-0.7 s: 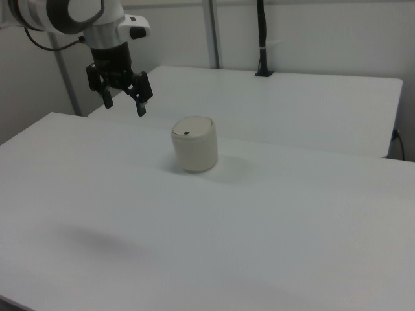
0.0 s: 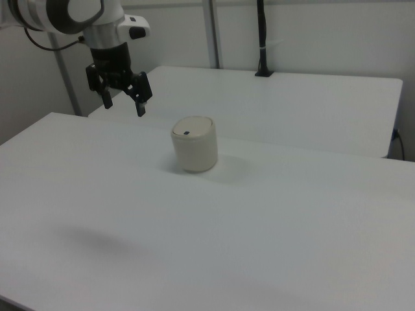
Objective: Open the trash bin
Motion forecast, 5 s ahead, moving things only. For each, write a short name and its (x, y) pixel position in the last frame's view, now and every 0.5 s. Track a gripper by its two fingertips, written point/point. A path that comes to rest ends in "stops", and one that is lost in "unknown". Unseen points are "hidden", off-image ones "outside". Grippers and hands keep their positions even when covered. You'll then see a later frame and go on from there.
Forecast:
gripper: (142, 114)/(112, 108) (142, 114)/(112, 108) (142, 114)/(112, 108) (142, 115)/(111, 109) (147, 113)/(128, 110) (157, 103)/(157, 103) (180, 110)/(180, 110) (184, 123)/(184, 122) (186, 129)/(186, 128) (189, 132)/(189, 132) (189, 132)/(189, 132)

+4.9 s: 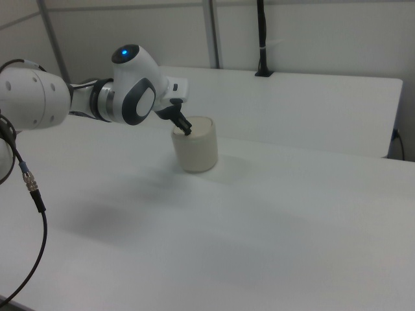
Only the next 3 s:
cream trash bin lid: (193, 126) (193, 118) (194, 110) (195, 106) stops
gripper: (189, 132)/(189, 132) (190, 129)/(189, 128) (179, 103)/(178, 102) (157, 105)/(149, 95) (134, 113)/(121, 96) (113, 126)/(99, 111) (129, 124)/(100, 116)

